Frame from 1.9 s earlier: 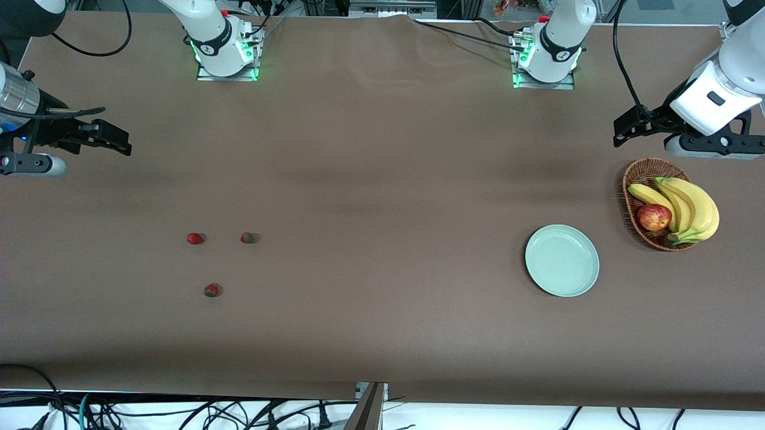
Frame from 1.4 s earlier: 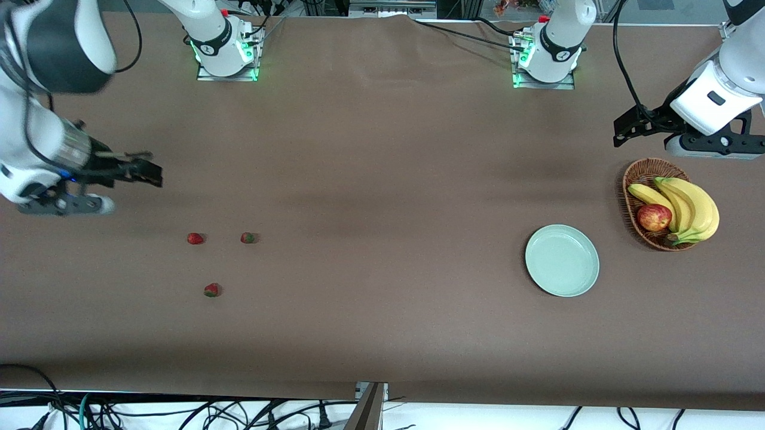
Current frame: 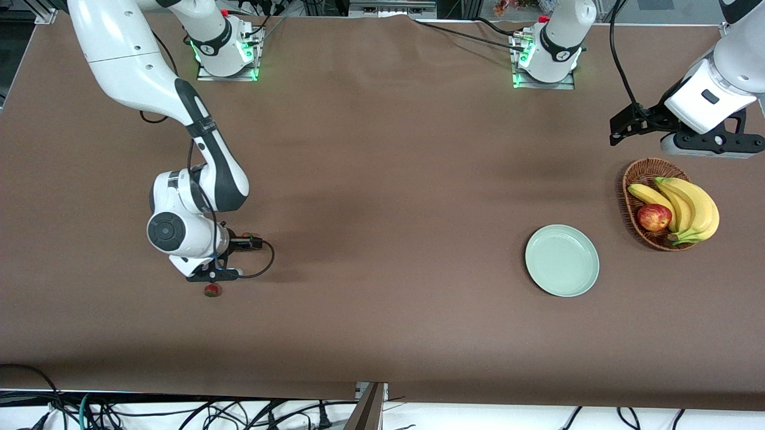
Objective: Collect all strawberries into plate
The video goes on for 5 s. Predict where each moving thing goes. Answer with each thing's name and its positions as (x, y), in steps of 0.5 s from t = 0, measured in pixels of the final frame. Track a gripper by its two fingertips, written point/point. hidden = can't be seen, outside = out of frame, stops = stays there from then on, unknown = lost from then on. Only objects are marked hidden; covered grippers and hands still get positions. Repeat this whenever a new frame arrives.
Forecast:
dark red-green strawberry: (249, 238) (249, 238) (249, 238) (249, 238) hidden hidden hidden (459, 203) (459, 203) (459, 203) hidden
robot's left gripper: (612, 141)/(659, 144) (612, 141)/(659, 144) (612, 141)/(659, 144) (612, 141)/(659, 144) (613, 141)/(660, 144) (614, 141)/(660, 143) (614, 141)/(661, 143) (613, 142)/(659, 144) (556, 178)/(594, 184) (487, 216)/(520, 219) (446, 206)/(477, 207)
robot's right gripper: (224, 247)/(255, 246) (234, 244)/(257, 243) (239, 244)/(250, 243) (248, 250)/(259, 250) (332, 244)/(343, 246) (402, 229)/(413, 231) (429, 221)/(439, 222) (406, 232)/(434, 236) (312, 275)/(346, 275) (227, 291)/(260, 286) (194, 289)/(227, 283)

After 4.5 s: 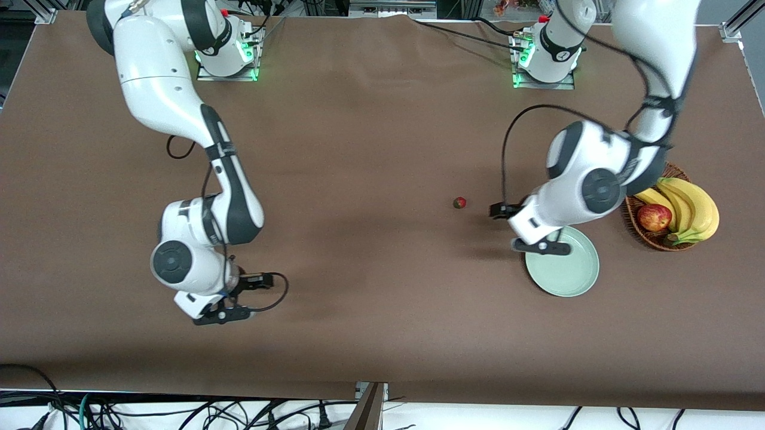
dark red-green strawberry: (459, 203) hidden hidden hidden hidden hidden hidden hidden (570, 272) stops
red strawberry with green cap: hidden (212, 290) (212, 290) (212, 290) (212, 290) (234, 290) hidden hidden hidden hidden hidden
robot's left gripper: (495, 215)/(528, 219) (447, 207)/(479, 208) (447, 202)/(473, 203) (461, 206)/(472, 206) (521, 223)/(534, 223) (549, 247)/(561, 251) (555, 251)/(570, 259) (549, 245)/(579, 259) (564, 226)/(598, 241) (524, 215)/(558, 222) (443, 221)/(475, 218)
robot's right gripper: (232, 290)/(265, 286) (196, 289)/(229, 283) (191, 287)/(224, 283) (195, 286)/(223, 282) (203, 287)/(218, 285) (227, 288)/(236, 287) (340, 265)/(350, 265) (414, 227)/(423, 227) (405, 228)/(430, 229) (311, 268)/(346, 267) (228, 274)/(263, 274)

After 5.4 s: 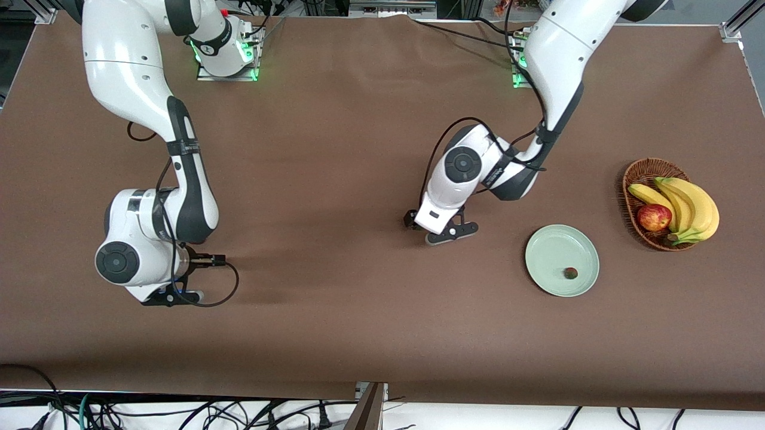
bright red strawberry: hidden hidden hidden hidden hidden hidden (392, 242) (430, 232) hidden hidden hidden
robot's left gripper: (414, 225)/(444, 218) (410, 227)/(439, 219) (414, 224)/(429, 221) (440, 236)/(450, 233) (521, 242)/(533, 242) (556, 247)/(567, 251) (553, 252)/(565, 259) (543, 246)/(573, 262) (533, 245)/(564, 258) stops
robot's right gripper: (183, 262)/(218, 261) (178, 246)/(211, 245) (181, 240)/(211, 238) (190, 241)/(203, 240) (213, 254)/(227, 253) (308, 258)/(321, 259) (386, 241)/(399, 244) (425, 232)/(438, 233) (417, 233)/(442, 235) (349, 248)/(385, 250) (242, 258)/(281, 256)

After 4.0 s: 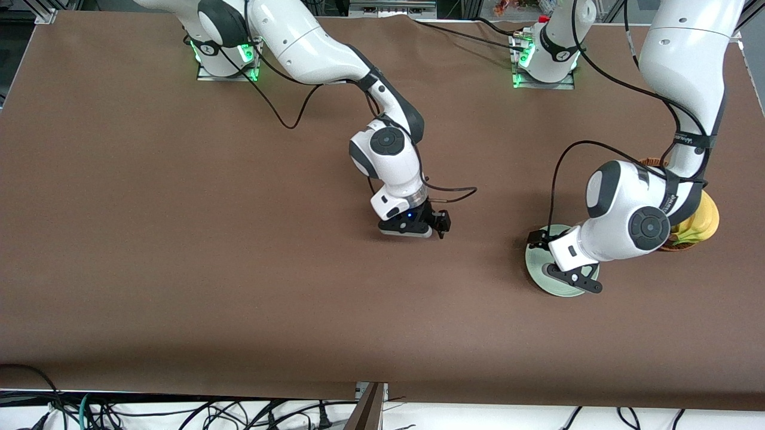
robot's left gripper: (532, 245)/(563, 257) (529, 245)/(561, 257) (529, 245)/(561, 257) (527, 244)/(559, 256) (525, 244)/(556, 254) (525, 244)/(556, 254) (521, 244)/(553, 252) (473, 234)/(506, 235) (462, 236)/(494, 235) (422, 226)/(452, 221) (421, 226)/(450, 221)
robot's right gripper: (416, 234)/(441, 236) (343, 249)/(380, 250) (236, 258)/(275, 256) (108, 238)/(152, 234) (63, 184)/(109, 180) (41, 160)/(91, 157) (61, 160)/(111, 158) stops

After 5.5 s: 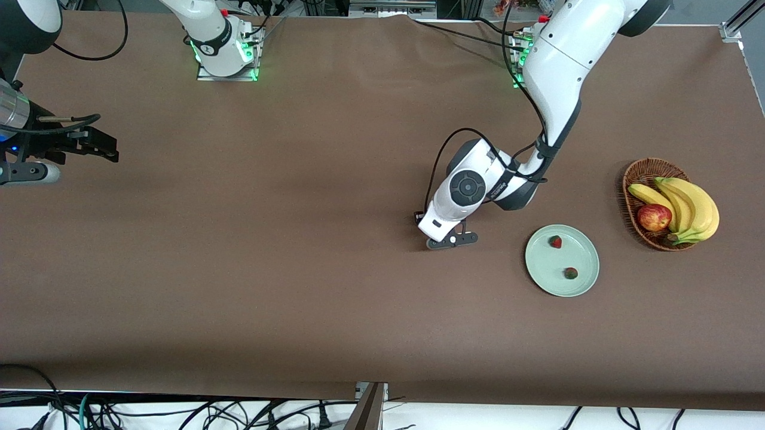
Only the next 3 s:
robot's left gripper: (424, 222)/(443, 219) (431, 224)/(443, 222) (486, 241)/(498, 240) (536, 247)/(548, 253) (542, 248)/(568, 265) (568, 235)/(601, 254) (611, 196)/(656, 212)

